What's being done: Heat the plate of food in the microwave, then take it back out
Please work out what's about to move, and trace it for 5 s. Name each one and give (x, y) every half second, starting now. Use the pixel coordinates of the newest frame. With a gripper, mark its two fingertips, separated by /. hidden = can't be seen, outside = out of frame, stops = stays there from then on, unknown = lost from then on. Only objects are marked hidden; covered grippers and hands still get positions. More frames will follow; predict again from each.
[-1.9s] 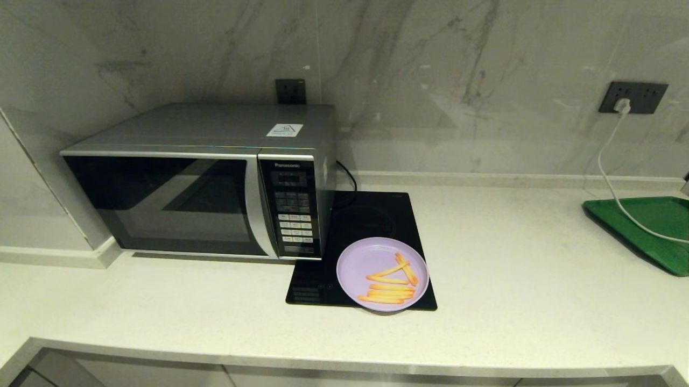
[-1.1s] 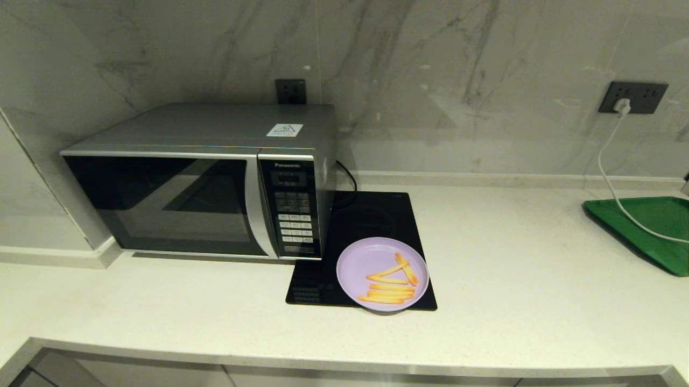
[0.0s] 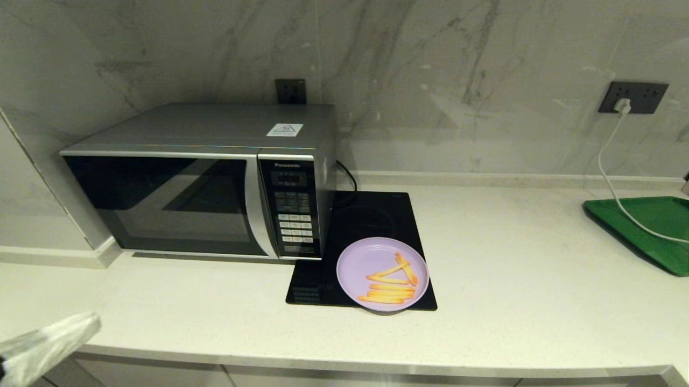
robot's left gripper: (97, 304)/(98, 304) (183, 242)/(183, 242) (198, 246)/(198, 246) (209, 245)/(210, 246) (217, 239)/(221, 246) (232, 226)/(240, 237) (244, 215)/(254, 229) (253, 213)/(262, 228) (260, 213)/(269, 229) (266, 213)/(276, 229) (263, 222)/(272, 237)

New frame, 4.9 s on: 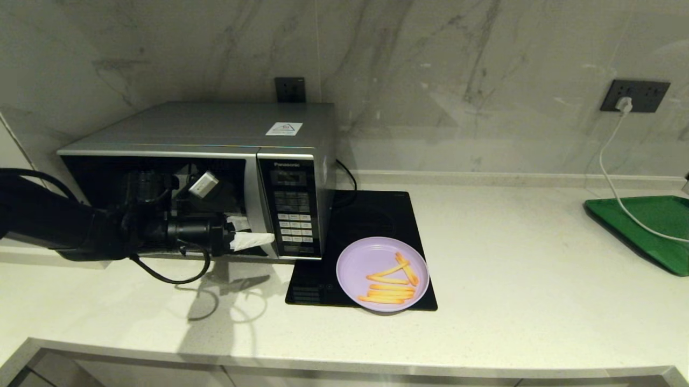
microwave door: (178, 203) (178, 203) (178, 203) (178, 203) (178, 203) (178, 203) (175, 207) (172, 214) (164, 221) (172, 213) (173, 212)
robot's left gripper: (264, 220)/(273, 235) (242, 233)/(247, 240) (233, 223)/(246, 235) (252, 223)/(264, 236) (257, 222)/(266, 234) (265, 222)/(271, 235) (266, 227)/(262, 242) (253, 238)/(253, 255) (213, 256)/(218, 264) (202, 259)/(202, 260) (190, 206)/(191, 207)

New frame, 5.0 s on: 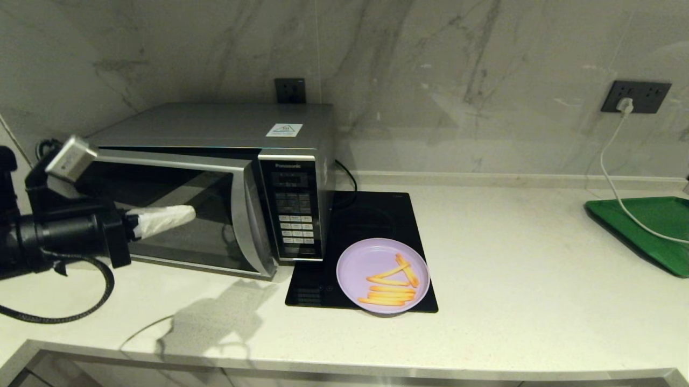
microwave door: (173, 212) (173, 212) (173, 212) (173, 212) (162, 223) (110, 260) (70, 273) (54, 272) stops
robot's left gripper: (190, 206)/(191, 207) (193, 124)/(194, 124) (213, 129)/(214, 129) (221, 144)/(223, 144) (180, 153)/(182, 154) (109, 152)/(110, 153) (109, 159)/(111, 159) (220, 230)/(221, 230) (297, 277)/(298, 277) (318, 282)/(320, 282) (325, 286)/(346, 282)

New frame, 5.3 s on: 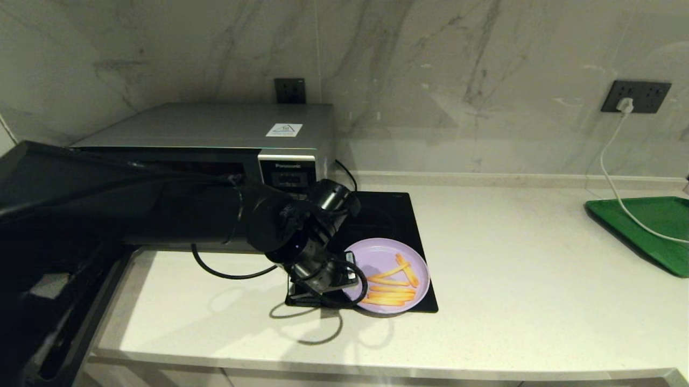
purple plate of fries: (382, 275) (382, 275) (382, 275) (382, 275) (382, 276) (383, 282) (385, 291) (386, 300) (388, 303) (387, 302) (371, 301)
robot's left gripper: (323, 284)/(356, 278) (320, 286)/(364, 279) (316, 285)/(363, 279) (316, 287)/(364, 281) (322, 289)/(355, 285) (335, 290)/(342, 289) (331, 294)/(338, 293) (337, 292)/(340, 291) (340, 294)/(342, 293) (339, 291)/(341, 290) (326, 289)/(328, 288)

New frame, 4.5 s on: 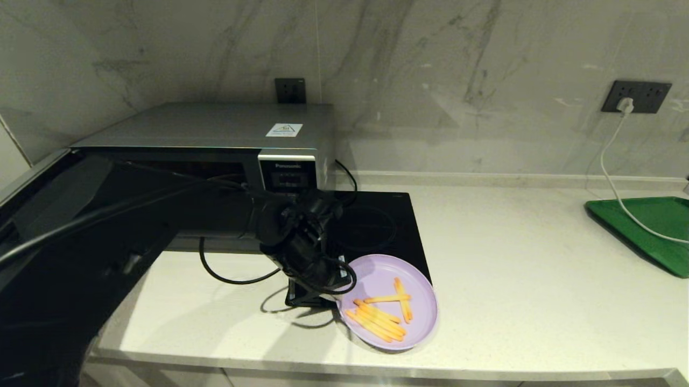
microwave door: (50, 271) (50, 271) (50, 271) (46, 270) (42, 269) (38, 268) (27, 265) (23, 264) stops
purple plate of fries: (386, 302) (370, 301) (353, 300) (313, 295) (268, 288) (225, 283) (211, 283) (200, 267) (200, 244) (206, 220) (205, 217)
robot's left gripper: (339, 291)/(341, 290) (324, 289)/(326, 288) (301, 296)/(303, 294) (255, 294)/(257, 293) (212, 291)/(214, 290) (171, 291)/(173, 289) (158, 291)/(160, 290) (149, 281)/(150, 280) (151, 259)/(152, 257) (171, 239)/(172, 238) (174, 234)/(175, 232)

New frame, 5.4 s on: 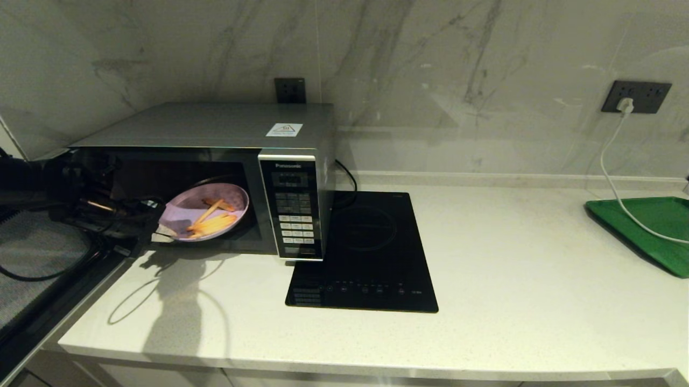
microwave door: (21, 263) (21, 263) (21, 263) (21, 263) (21, 263) (21, 263) (21, 263) (21, 263) (21, 263) (27, 265) (37, 268)
robot's left gripper: (174, 230)/(175, 228) (179, 223)/(180, 221) (185, 222)/(186, 220) (183, 229)/(192, 213) (177, 236)/(194, 204) (170, 255)/(187, 231) (121, 240)/(122, 238) outside outside outside outside

